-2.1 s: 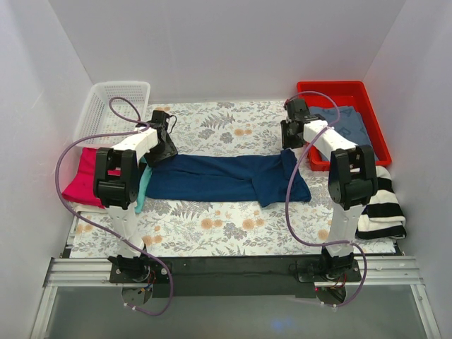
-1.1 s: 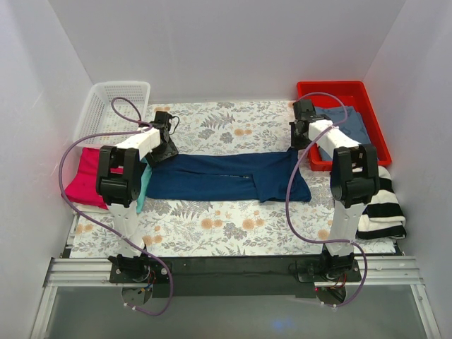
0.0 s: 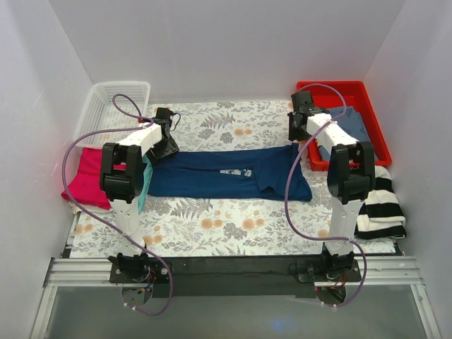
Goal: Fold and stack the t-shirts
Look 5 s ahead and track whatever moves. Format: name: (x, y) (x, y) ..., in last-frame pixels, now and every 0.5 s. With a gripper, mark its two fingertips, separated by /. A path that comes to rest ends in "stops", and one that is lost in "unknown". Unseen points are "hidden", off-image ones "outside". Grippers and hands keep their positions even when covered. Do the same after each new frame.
navy blue t-shirt: (232, 174) (232, 174) (232, 173) (232, 169) (230, 159) (230, 159) (230, 154) (231, 148) stops
robot's left gripper: (164, 166)/(170, 154) (164, 167)/(170, 154) (164, 167)/(169, 154) (163, 165)/(169, 153) (164, 153)/(170, 141) (166, 153)/(173, 141) (165, 146)/(172, 133) (167, 149)/(174, 136) (168, 145)/(175, 132) (169, 146)/(175, 133) (167, 151)/(171, 137)
robot's right gripper: (294, 139)/(299, 139) (297, 145)/(297, 145) (306, 142)/(306, 142) (307, 134)/(307, 134) (297, 120)/(303, 121) (286, 135)/(292, 135) (283, 154)/(288, 154) (282, 129)/(287, 129) (253, 89)/(261, 88) (206, 146)/(212, 143) (197, 171)/(202, 169)

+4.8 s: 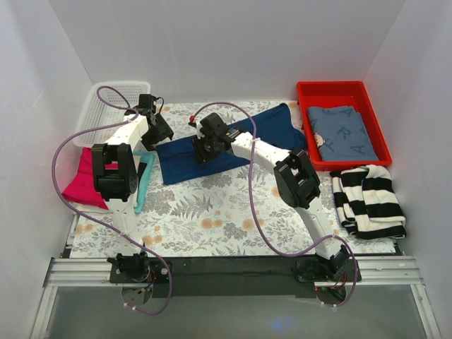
navy blue t-shirt: (232, 145) (233, 150) (237, 176) (239, 189) (239, 189) (232, 181) (216, 166) (215, 165) stops
robot's left gripper: (165, 149)/(170, 136) (169, 151)/(174, 137) (174, 148)/(179, 134) (221, 143)/(230, 131) (248, 146)/(256, 134) (241, 142)/(250, 130) (204, 130)/(211, 117) (202, 127)/(212, 114) (187, 186)/(199, 172) (185, 209)/(194, 197) (184, 210)/(190, 199)
robot's right gripper: (197, 161)/(202, 158) (202, 178)/(205, 176) (235, 219)/(237, 217) (249, 177)/(253, 175) (292, 151)/(296, 151) (287, 158)/(290, 159) (284, 164)/(286, 164) (276, 162)/(279, 162) (249, 185)/(256, 182) (238, 200)/(245, 197) (235, 221)/(245, 216)

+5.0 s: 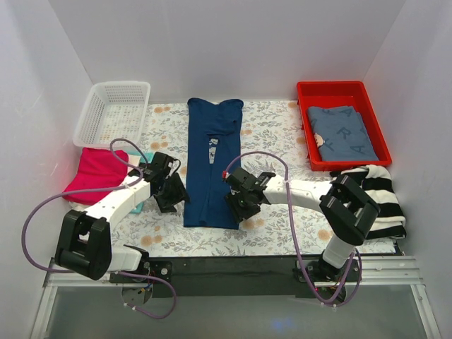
navy blue t-shirt: (214, 163) (214, 163) (214, 163) (215, 166) (215, 166) (215, 166) (216, 167) (217, 163) (218, 151) (218, 143) (218, 141)
robot's left gripper: (184, 211)/(190, 199) (184, 224)/(190, 214) (189, 224)/(190, 224) (189, 224)/(189, 224) (187, 224)/(188, 220) (190, 224)/(192, 219) (191, 225)/(191, 225) (189, 212)/(189, 212) (199, 174)/(199, 174) (197, 141)/(197, 141) (194, 137)/(197, 132)
robot's right gripper: (235, 221)/(245, 216) (229, 222)/(239, 217) (234, 223)/(235, 222) (240, 225)/(240, 225) (241, 225)/(241, 225) (241, 225)/(241, 225) (241, 225)/(241, 225) (248, 218)/(248, 218) (245, 180)/(245, 180) (243, 140)/(243, 140) (245, 129)/(250, 128)

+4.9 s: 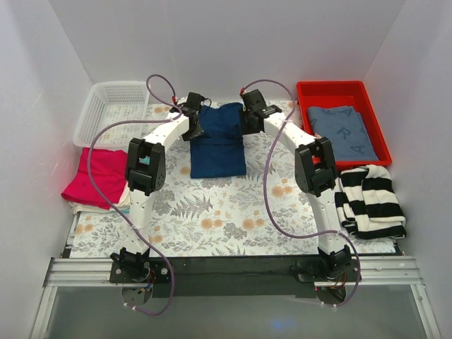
robot's left gripper: (194, 139)/(197, 134) (192, 131)/(195, 127) (199, 154)/(201, 150) (201, 145)/(203, 142) (201, 130)/(203, 127) (198, 137)/(202, 131) (196, 167)/(201, 158) (197, 169)/(202, 160) (197, 170)/(202, 161) (193, 174)/(198, 166) (201, 172)/(202, 170)
robot's right gripper: (244, 131)/(249, 131) (256, 134)/(260, 134) (238, 143)/(242, 142) (231, 141)/(235, 141) (235, 133)/(237, 133) (243, 139)/(251, 137) (246, 172)/(254, 170) (240, 167)/(247, 166) (239, 170)/(245, 169) (237, 170)/(242, 169) (238, 170)/(238, 170)

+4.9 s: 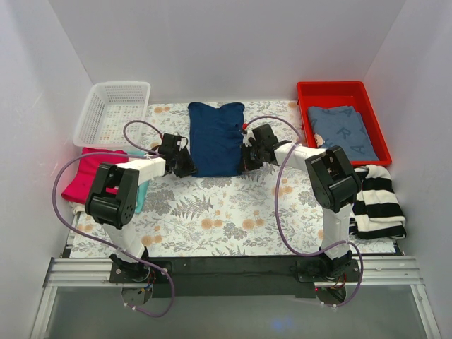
navy blue t-shirt: (217, 140) (215, 154) (217, 166) (215, 172) (211, 169) (212, 164) (213, 160) (213, 160) (213, 160) (214, 161) (217, 161)
robot's left gripper: (199, 173)/(201, 170) (197, 187)/(197, 187) (191, 185)/(191, 185) (183, 185)/(183, 185) (185, 156)/(185, 156) (193, 147)/(194, 146) (195, 126)/(199, 120) (188, 158)/(195, 147) (188, 159)/(193, 150) (195, 166)/(199, 156) (204, 165)/(204, 165)
robot's right gripper: (238, 170)/(238, 170) (245, 183)/(245, 183) (248, 188)/(248, 188) (248, 180)/(248, 180) (238, 153)/(238, 153) (236, 146)/(240, 145) (242, 133)/(248, 133) (244, 155)/(250, 153) (244, 158)/(249, 157) stops

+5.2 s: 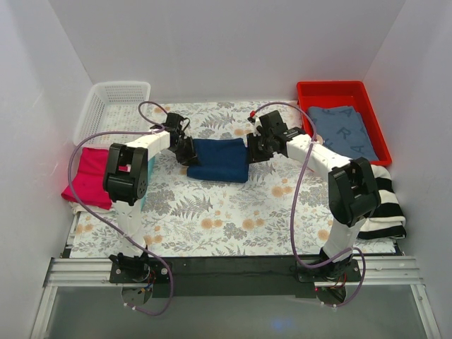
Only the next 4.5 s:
navy blue t-shirt: (218, 160) (185, 160) (168, 174) (142, 177) (132, 171) (122, 170) (111, 169) (106, 169) stops
robot's left gripper: (202, 165)/(202, 165) (171, 163)/(172, 163) (156, 178)/(156, 178) (125, 177)/(125, 177) (110, 164)/(110, 163) (95, 166)/(96, 165) (84, 168)/(84, 168) (78, 178)/(83, 162) (91, 155)/(96, 134) (137, 143)/(143, 121)
robot's right gripper: (246, 161)/(251, 160) (249, 159)/(253, 159) (251, 161)/(254, 160) (251, 161)/(254, 160) (251, 161)/(254, 161) (251, 164)/(253, 164) (251, 164)/(253, 164) (251, 167)/(253, 167) (251, 166)/(253, 166) (260, 156)/(263, 156)

